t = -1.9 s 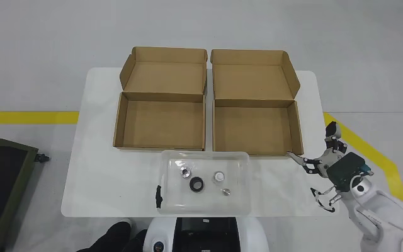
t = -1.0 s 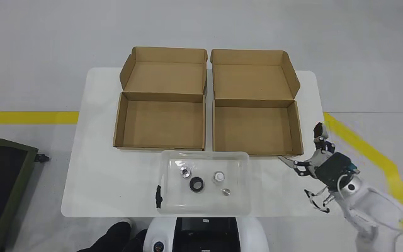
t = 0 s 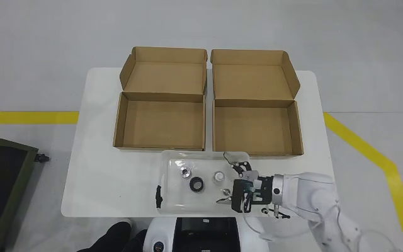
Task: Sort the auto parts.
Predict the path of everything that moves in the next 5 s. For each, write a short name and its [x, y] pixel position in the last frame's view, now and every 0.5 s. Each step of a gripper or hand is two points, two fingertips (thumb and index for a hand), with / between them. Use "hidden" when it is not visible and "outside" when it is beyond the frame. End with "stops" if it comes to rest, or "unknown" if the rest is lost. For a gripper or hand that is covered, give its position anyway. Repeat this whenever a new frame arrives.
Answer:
small white bottle: [219, 178] [219, 178] [218, 176] [218, 170] [217, 163] [219, 154] [226, 141] [232, 128] [234, 124] [233, 126] [232, 128]
robot's right gripper: [218, 204]/[223, 155] [219, 207]/[220, 161] [216, 198]/[217, 166] [214, 182]/[214, 170] [215, 177]/[216, 164] [215, 159]/[218, 145] [228, 134]/[233, 120] [239, 129]/[242, 111] [229, 133]/[233, 121] [232, 132]/[236, 122] [228, 131]/[231, 121]

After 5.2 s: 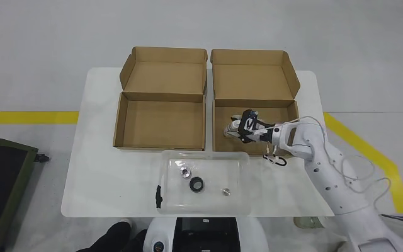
robot's right gripper: [227, 133]/[231, 120] [225, 139]/[238, 100] [213, 175]/[218, 124] [211, 201]/[210, 152] [224, 206]/[219, 160] [225, 204]/[221, 158] [228, 206]/[222, 161] [226, 204]/[219, 169] [224, 204]/[217, 177] [225, 201]/[218, 180] [225, 197]/[222, 187]

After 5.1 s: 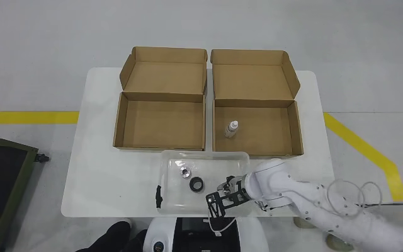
small metal part with yellowish end: [226, 192] [216, 177] [203, 158] [216, 146] [225, 143] [233, 144] [245, 147] [251, 141] [253, 132] hidden [249, 130]
person's left hand: outside outside outside [353, 75]/[356, 79] [351, 42]/[352, 51] [333, 20]/[334, 31] [307, 20]/[309, 29] [290, 15]/[293, 24] [281, 11]/[285, 19] [277, 12]/[281, 19] [278, 9]/[282, 16]
robot's right gripper: [225, 196]/[223, 188] [212, 187]/[210, 178] [201, 164]/[202, 153] [214, 148]/[218, 133] [228, 151]/[232, 133] [226, 161]/[227, 148] [241, 159]/[242, 149] [251, 140]/[253, 132] [247, 135]/[249, 128] [243, 142]/[248, 119] [243, 142]/[252, 108]

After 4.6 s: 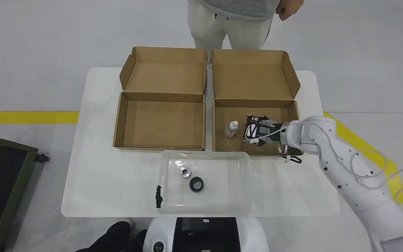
dark cylinder with black rim: [196, 184] [196, 184] [196, 184] [196, 184] [196, 184] [196, 184] [196, 184] [195, 179] [193, 164] [199, 129] [213, 100]
robot's right gripper: [243, 143]/[248, 116] [242, 146]/[251, 109] [224, 184]/[228, 138] [208, 205]/[205, 163] [201, 205]/[198, 167] [196, 199]/[196, 166] [193, 196]/[192, 174] [192, 191]/[192, 172] [188, 176]/[191, 152] [194, 142]/[202, 113] [211, 116]/[222, 80]

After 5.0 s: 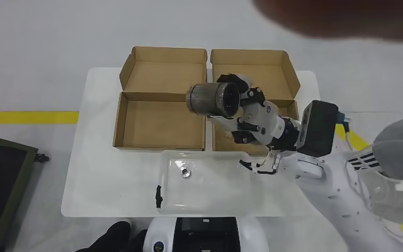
dark cylinder with black rim: [213, 100] [198, 112] [185, 123] [173, 128] [161, 129] [161, 129] [166, 130] hidden hidden hidden [168, 130]
person's left hand: outside outside outside outside outside outside [310, 9]/[309, 18] outside outside outside [277, 1]/[278, 3]
robot's right gripper: [211, 116]/[222, 80] [207, 117]/[218, 81] [176, 136]/[184, 111] [164, 141]/[169, 120] [156, 139]/[160, 120] [156, 137]/[159, 121] [160, 137]/[163, 121] [157, 145]/[163, 106] [157, 159]/[160, 111] [174, 189]/[171, 139] [182, 203]/[177, 158]

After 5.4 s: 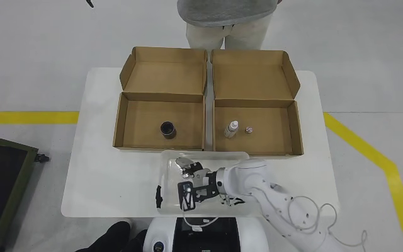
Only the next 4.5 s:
silver metal bushing: [186, 172] [186, 172] [186, 172] [183, 171] [178, 168] [196, 137] [225, 110] [213, 115] [190, 132] [186, 129]
person's left hand: [277, 1]/[279, 3] [280, 4]/[281, 7] [283, 7]/[283, 12] [285, 9]/[285, 15] outside outside outside outside outside outside
robot's right gripper: [183, 204]/[178, 161] [183, 200]/[180, 162] [182, 187]/[182, 163] [180, 177]/[180, 165] [173, 176]/[173, 161] [188, 148]/[192, 127] [222, 120]/[229, 95] [204, 126]/[209, 104] [184, 139]/[187, 124] [180, 135]/[182, 122]

